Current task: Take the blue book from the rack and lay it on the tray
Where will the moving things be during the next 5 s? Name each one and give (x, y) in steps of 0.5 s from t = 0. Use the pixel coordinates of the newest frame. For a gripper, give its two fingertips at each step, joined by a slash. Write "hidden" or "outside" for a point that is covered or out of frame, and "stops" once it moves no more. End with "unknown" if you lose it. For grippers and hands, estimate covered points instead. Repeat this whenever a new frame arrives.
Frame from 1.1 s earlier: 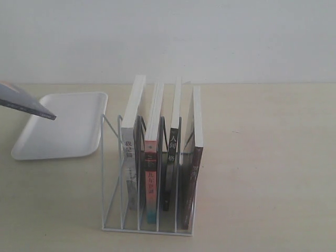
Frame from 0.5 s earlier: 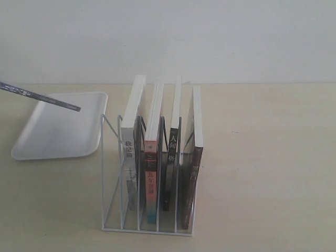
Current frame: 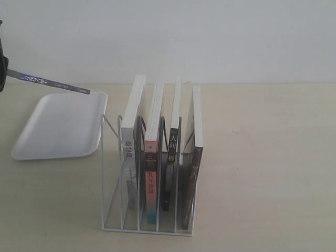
blue book with crescent moon: (46, 82) (56, 100) (59, 101) (60, 101) (60, 101) (59, 101) (61, 100) (57, 120) stops
black gripper: (7, 69)/(6, 76) (26, 90)/(25, 97) (32, 93)/(31, 100) (33, 93)/(31, 101) (32, 93)/(31, 101) (32, 93)/(31, 101) (33, 80)/(33, 93) (33, 68)/(33, 91) (37, 51)/(29, 68) (33, 50)/(21, 61) (13, 64)/(6, 73)

